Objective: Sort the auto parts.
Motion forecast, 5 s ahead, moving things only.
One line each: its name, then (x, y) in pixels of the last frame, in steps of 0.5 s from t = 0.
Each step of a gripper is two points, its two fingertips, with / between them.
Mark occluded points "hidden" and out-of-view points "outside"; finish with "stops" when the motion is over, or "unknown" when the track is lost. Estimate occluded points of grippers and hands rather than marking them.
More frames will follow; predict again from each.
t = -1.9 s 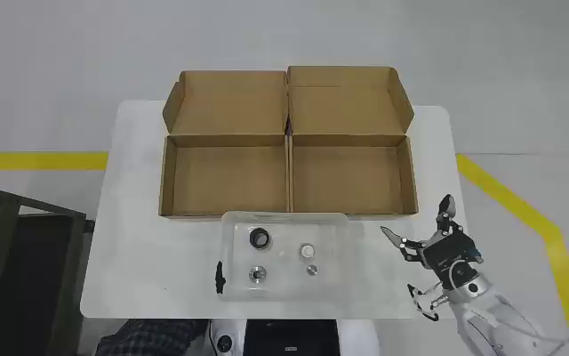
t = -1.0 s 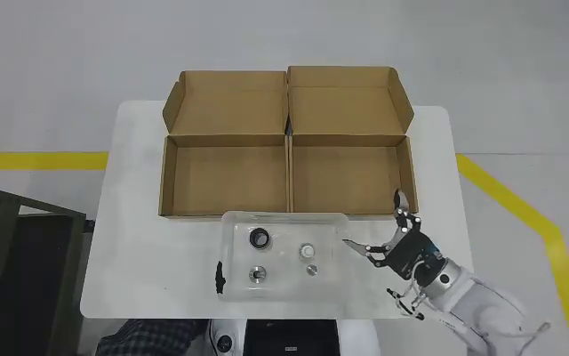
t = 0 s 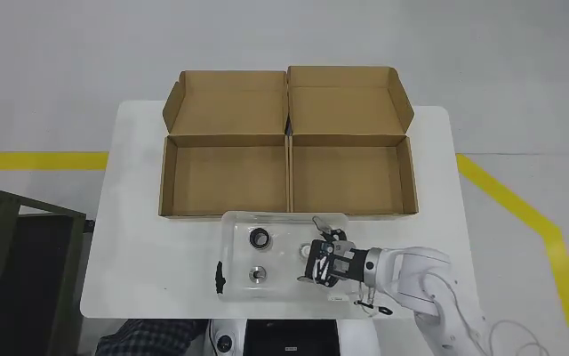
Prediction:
small white spray bottle: (307, 252) (307, 252) hidden hidden (298, 243) (314, 214) (322, 189) (322, 176) (319, 166) stops
robot's right gripper: (299, 283)/(313, 222) (297, 283)/(311, 224) (296, 268)/(304, 234) (294, 259)/(298, 243) (286, 256)/(289, 237) (304, 220)/(310, 202) (310, 194)/(319, 178) (316, 179)/(325, 165) (311, 169)/(319, 157) (307, 169)/(314, 158) (301, 177)/(328, 138)

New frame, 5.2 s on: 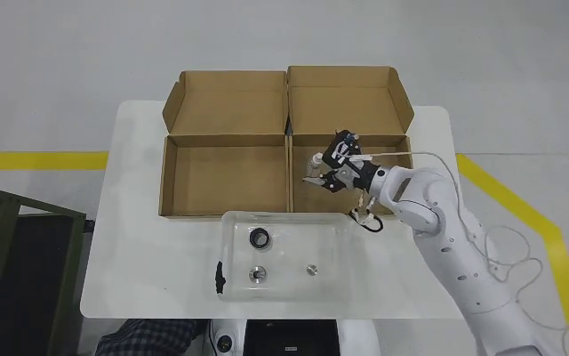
small silver-capped vial: (312, 270) (312, 270) (312, 270) hidden hidden hidden hidden hidden (308, 230) (326, 204) (335, 188)
robot's right gripper: (303, 184)/(333, 137) (302, 240)/(324, 180) (309, 283)/(322, 219) (308, 291)/(317, 229) (310, 292)/(315, 237) (308, 285)/(310, 251) (306, 273)/(307, 265) (293, 264)/(294, 256) (302, 230)/(304, 222) (320, 211)/(323, 203) (332, 189)/(336, 181)

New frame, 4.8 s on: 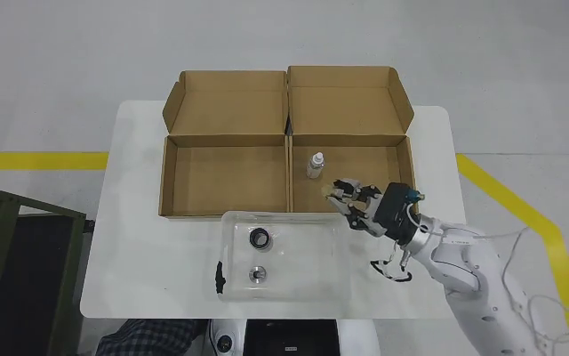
small silver-capped vial: (333, 191) (340, 182) (344, 176) hidden hidden hidden hidden (338, 177) stops
robot's right gripper: (327, 195)/(331, 188) (335, 181)/(339, 174) (336, 178)/(340, 172) (337, 179)/(340, 173) (332, 183)/(336, 175) (326, 187)/(338, 162) (304, 217)/(317, 182) (271, 248)/(279, 214) (258, 258)/(265, 223) (254, 259)/(262, 220) (254, 252)/(259, 228)

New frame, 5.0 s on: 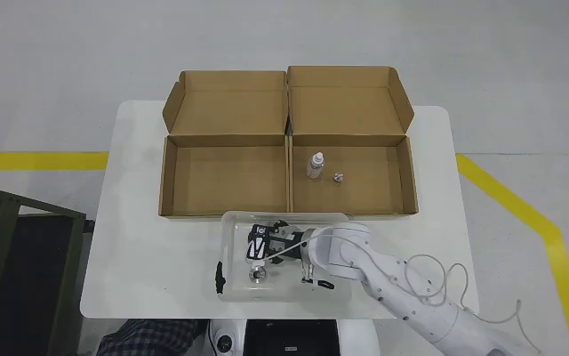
black cylindrical sleeve: (260, 239) (255, 241) (261, 238) (278, 219) (280, 202) (279, 180) (270, 166) (264, 165) (263, 166) (268, 167) (270, 167)
robot's right gripper: (254, 252)/(259, 228) (250, 256)/(255, 231) (254, 255)/(258, 226) (272, 237)/(277, 209) (272, 223)/(279, 198) (270, 189)/(282, 167) (260, 179)/(271, 157) (254, 174)/(264, 153) (254, 173)/(264, 154) (253, 182)/(272, 144) (247, 194)/(266, 144)

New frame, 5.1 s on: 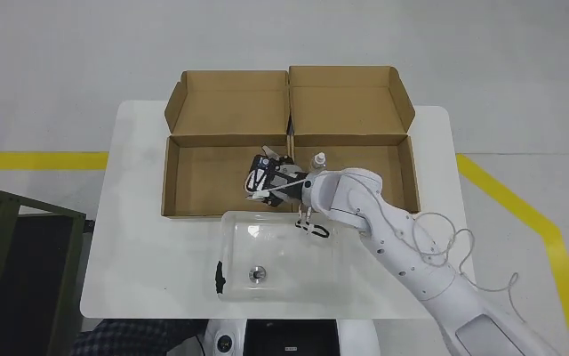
silver metal bushing: (257, 274) (257, 274) (257, 274) (257, 274) (257, 274) (257, 274) (257, 271) (259, 253) (270, 236) (273, 227) (274, 225)
robot's right gripper: (248, 203)/(266, 151) (257, 255)/(269, 194) (264, 284)/(268, 227) (266, 288)/(267, 236) (258, 290)/(257, 246) (256, 282)/(254, 258) (250, 280)/(249, 262) (250, 266)/(252, 246) (264, 248)/(266, 228) (266, 236)/(270, 219) (266, 236)/(270, 219)

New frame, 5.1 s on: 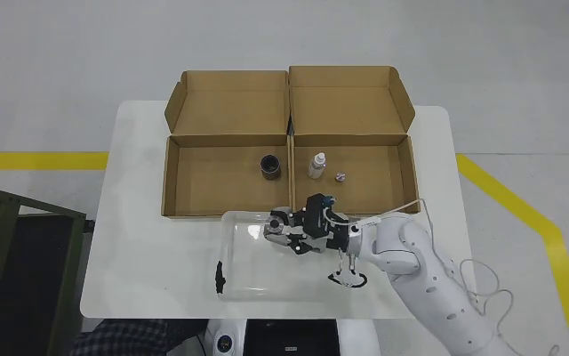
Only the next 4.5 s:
silver metal bushing: (274, 225) (270, 198) (264, 188) hidden hidden hidden hidden (265, 191) stops
robot's right gripper: (266, 236)/(270, 218) (262, 208)/(268, 193) (257, 194)/(263, 180) (256, 193)/(262, 180) (258, 196)/(264, 182) (258, 199)/(265, 181) (250, 198)/(259, 175) (265, 207)/(281, 174) (328, 230)/(372, 183) (367, 243)/(421, 202)

